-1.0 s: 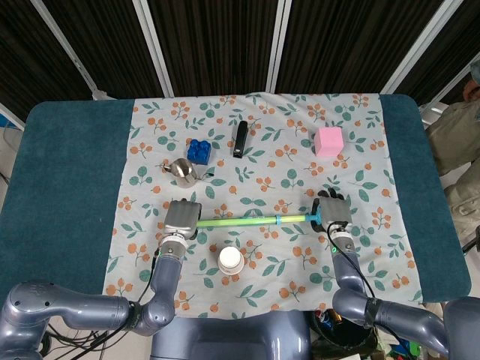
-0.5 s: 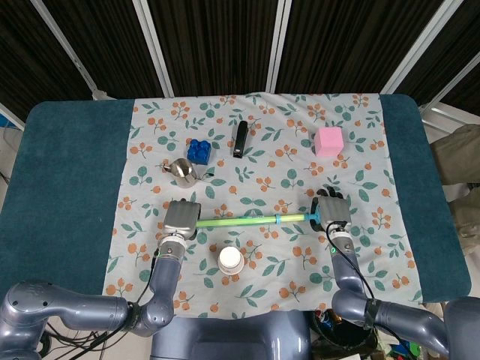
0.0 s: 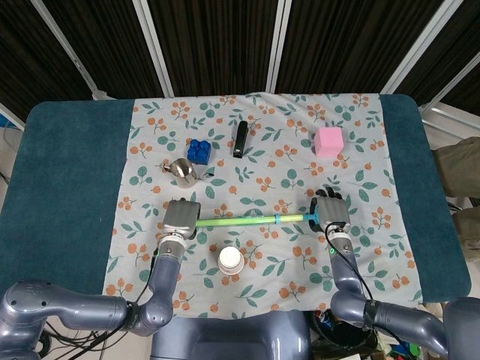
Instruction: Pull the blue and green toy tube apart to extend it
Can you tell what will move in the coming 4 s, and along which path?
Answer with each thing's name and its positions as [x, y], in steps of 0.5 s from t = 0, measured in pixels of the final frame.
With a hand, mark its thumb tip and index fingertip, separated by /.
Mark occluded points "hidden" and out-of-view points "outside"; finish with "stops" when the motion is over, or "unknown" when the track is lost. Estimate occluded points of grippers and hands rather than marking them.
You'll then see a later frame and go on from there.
blue and green toy tube: [248, 220] [246, 220] [243, 218] [239, 214] [239, 213] [240, 214] stops
left robot hand: [194, 228]/[197, 214] [192, 226]/[194, 212] [173, 224]/[174, 211] [149, 223]/[149, 210] [140, 223]/[140, 211] [139, 223]/[139, 209] [136, 230]/[138, 198] [129, 230]/[131, 181] [87, 254]/[80, 199]
right robot hand: [311, 212]/[313, 200] [311, 212]/[313, 200] [323, 213]/[325, 201] [338, 210]/[341, 197] [346, 209]/[349, 196] [347, 211]/[349, 197] [349, 217]/[353, 185] [359, 223]/[365, 178] [388, 255]/[394, 202]

